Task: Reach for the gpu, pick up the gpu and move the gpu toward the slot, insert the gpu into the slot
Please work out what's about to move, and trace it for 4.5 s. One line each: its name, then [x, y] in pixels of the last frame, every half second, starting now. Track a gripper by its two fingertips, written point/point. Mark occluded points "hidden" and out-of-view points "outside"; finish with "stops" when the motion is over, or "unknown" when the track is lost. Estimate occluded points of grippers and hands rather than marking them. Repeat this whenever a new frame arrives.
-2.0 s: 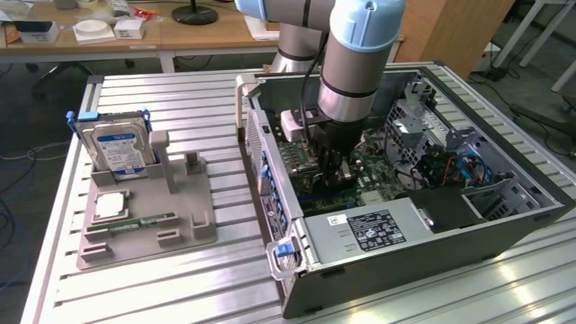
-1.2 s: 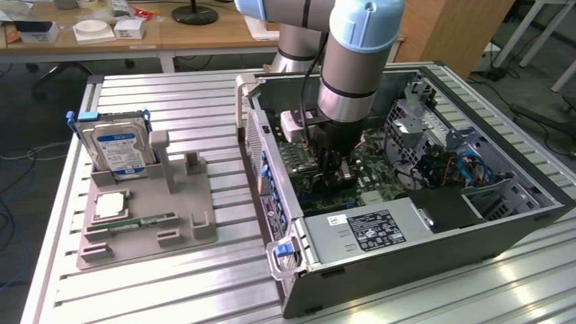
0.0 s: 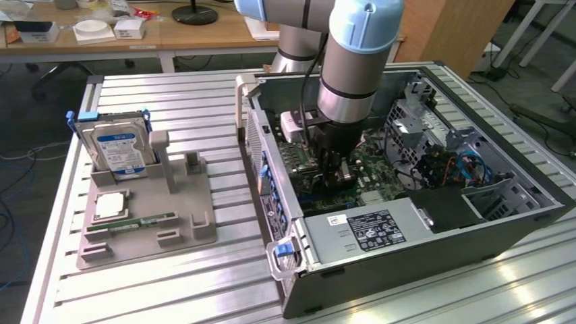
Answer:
gripper: [321, 183]/[324, 190] [321, 184]/[324, 191] [321, 184]/[324, 191] [320, 184]/[324, 191] [321, 179]/[326, 189] [323, 174]/[327, 184] [325, 168]/[329, 178] [325, 168]/[329, 177] [327, 172]/[327, 173] [327, 173]/[327, 173]

